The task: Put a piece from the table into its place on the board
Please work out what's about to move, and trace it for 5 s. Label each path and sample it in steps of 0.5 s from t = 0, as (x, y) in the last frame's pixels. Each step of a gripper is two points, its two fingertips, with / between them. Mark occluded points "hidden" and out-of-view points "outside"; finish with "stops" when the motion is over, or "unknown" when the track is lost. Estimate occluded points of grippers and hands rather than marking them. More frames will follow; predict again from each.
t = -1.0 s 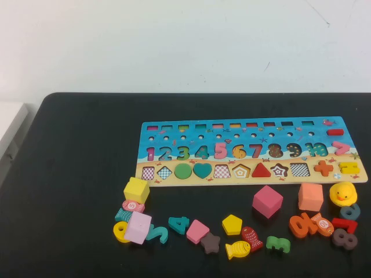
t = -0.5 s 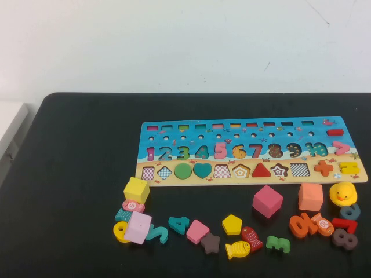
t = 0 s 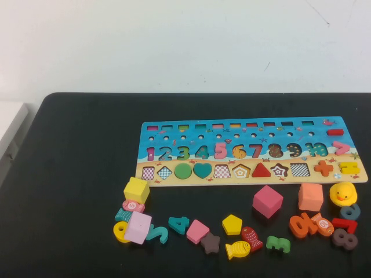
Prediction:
robot's left gripper: outside outside (47, 259)/(47, 259) (150, 206)/(150, 206) (220, 210)/(230, 222) (223, 220)/(241, 240) (228, 217)/(244, 239) (227, 224)/(242, 245) (231, 221)/(240, 234) (248, 157)/(259, 170) (232, 163)/(241, 175)

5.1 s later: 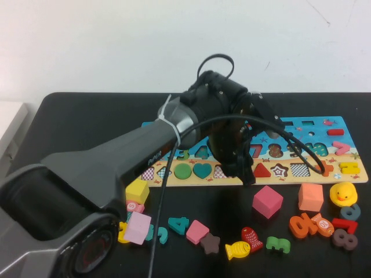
robot's left gripper: (237, 168)/(246, 179) (243, 171)/(251, 183) (242, 172)/(250, 185) (235, 158)/(250, 177) (246, 144)/(250, 148) (241, 165)/(241, 165) (243, 170)/(243, 170) (243, 121)/(243, 121) (227, 129)/(227, 129) (121, 170)/(121, 170) (20, 233)/(21, 233)

